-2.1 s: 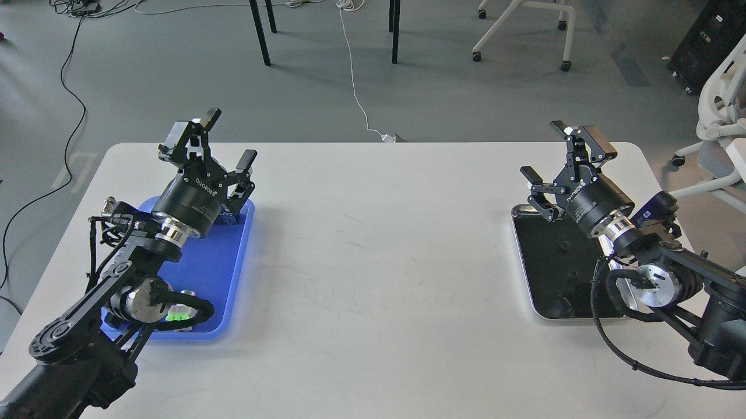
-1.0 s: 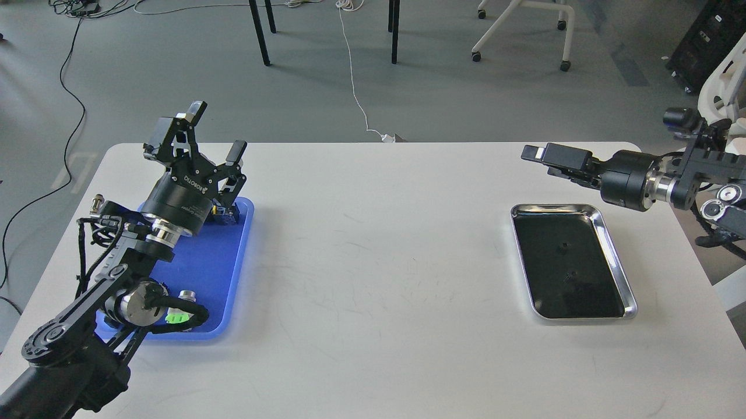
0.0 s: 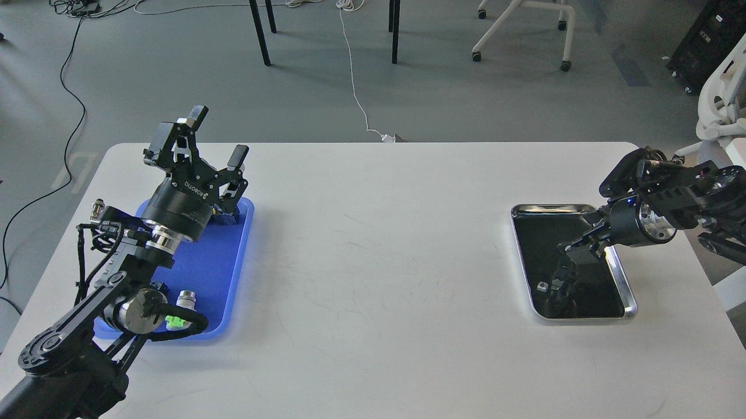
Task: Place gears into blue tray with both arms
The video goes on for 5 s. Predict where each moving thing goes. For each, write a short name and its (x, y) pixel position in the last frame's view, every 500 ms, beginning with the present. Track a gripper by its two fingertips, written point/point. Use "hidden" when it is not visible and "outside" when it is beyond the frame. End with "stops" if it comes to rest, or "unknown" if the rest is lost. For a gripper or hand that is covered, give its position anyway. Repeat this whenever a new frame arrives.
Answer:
small black gear: (564, 247) (564, 247) (564, 247) (564, 247) (549, 240) (460, 204) (392, 252) (389, 271) (389, 282) stops
robot's left gripper: (201, 110)/(242, 146) (201, 113)/(241, 148) (201, 113)/(241, 148) (200, 112)/(240, 148) (198, 112)/(239, 147) (199, 111)/(240, 147) (194, 110)/(235, 146) (195, 111)/(235, 146) (194, 113)/(235, 149) (201, 112)/(235, 149) (362, 176)/(347, 187)
robot's right gripper: (563, 248)/(586, 222) (549, 256)/(567, 235) (555, 255)/(571, 237) (560, 250)/(566, 243) (556, 244)/(561, 239) (463, 203)/(467, 198) (394, 256)/(398, 250) (391, 279)/(396, 271) (383, 293)/(400, 264) (390, 206)/(421, 196) (474, 138)/(466, 179)

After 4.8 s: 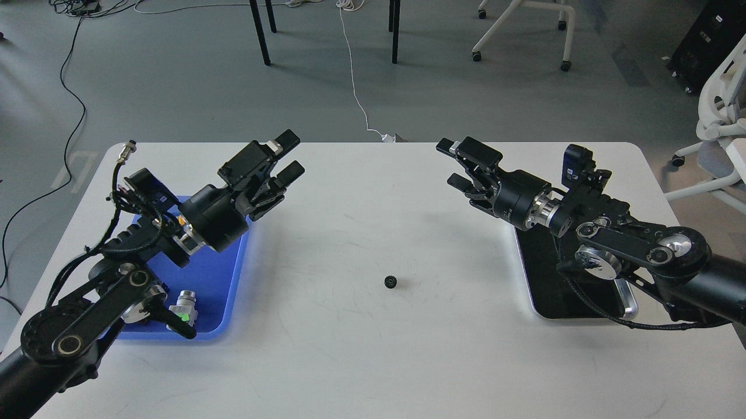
small black gear: (390, 282) (390, 282) (390, 282) (390, 282) (391, 282) (360, 244) (258, 235) (196, 254) (181, 267) stops
robot's left gripper: (293, 136)/(299, 165) (409, 266)/(386, 232) (393, 297)/(377, 258) (400, 298)/(387, 269) (395, 288)/(392, 282) (398, 259)/(395, 252) (247, 228)/(243, 220) (201, 260)/(194, 251) (196, 274)/(173, 243) (282, 162)/(255, 161) (242, 64)/(261, 105)
robot's right gripper: (440, 145)/(449, 177) (535, 130)/(507, 172) (560, 130)/(527, 171) (560, 142)/(526, 182) (561, 142)/(526, 182) (560, 142)/(526, 182) (549, 140)/(515, 181) (547, 140)/(513, 181) (548, 140)/(514, 180) (551, 139)/(519, 180) (514, 157)/(525, 189)

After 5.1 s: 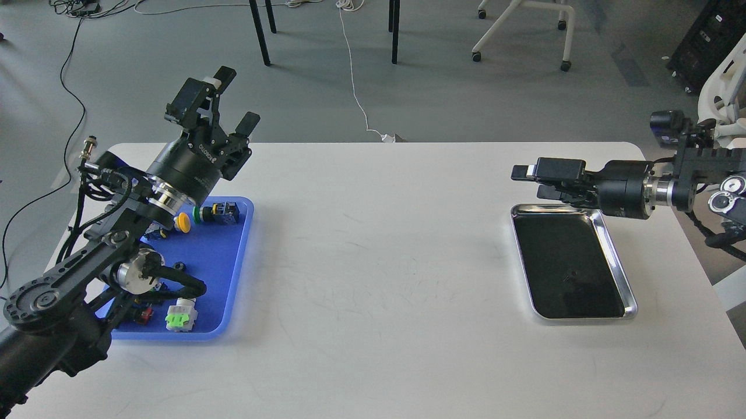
small black gear: (572, 275) (572, 275) (572, 275) (572, 275) (572, 275) (571, 277) (564, 265) (452, 243) (387, 276) (379, 288) (379, 289)
robot's left gripper: (225, 72)/(251, 114) (216, 86)/(248, 128) (218, 86)/(250, 129) (218, 87)/(250, 129) (218, 89)/(250, 131) (218, 88)/(250, 130) (218, 89)/(250, 131) (219, 89)/(252, 131) (215, 86)/(249, 128) stops
robot's right gripper: (514, 175)/(538, 192) (582, 251)/(612, 225) (573, 279)/(595, 255) (567, 288)/(586, 267) (567, 287)/(583, 269) (569, 283)/(576, 275) (567, 273)/(571, 268) (457, 235)/(461, 229) (382, 288)/(387, 280) (376, 305)/(393, 278) (374, 241)/(403, 222)

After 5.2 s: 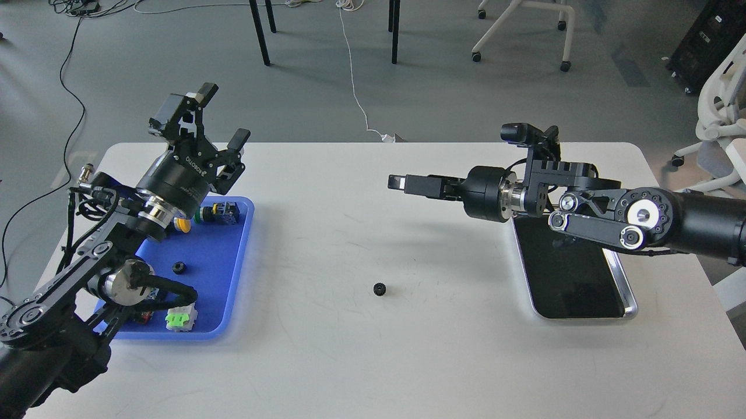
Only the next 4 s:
small black gear: (380, 289) (380, 289) (380, 289) (380, 289) (381, 289) (370, 266) (260, 241) (204, 248) (198, 255)
robot's left gripper: (211, 88)/(243, 130) (304, 144)/(304, 170) (399, 299)/(381, 258) (398, 308)/(384, 272) (384, 294)/(381, 287) (384, 282)/(382, 278) (243, 219)/(239, 214) (210, 264)/(191, 241) (225, 228)/(193, 203)
robot's right gripper: (392, 179)/(420, 184) (521, 128)/(502, 168) (566, 142)/(533, 181) (570, 141)/(537, 179) (569, 141)/(536, 180) (569, 141)/(536, 180) (569, 140)/(535, 179) (568, 139)/(535, 178) (568, 130)/(534, 169)

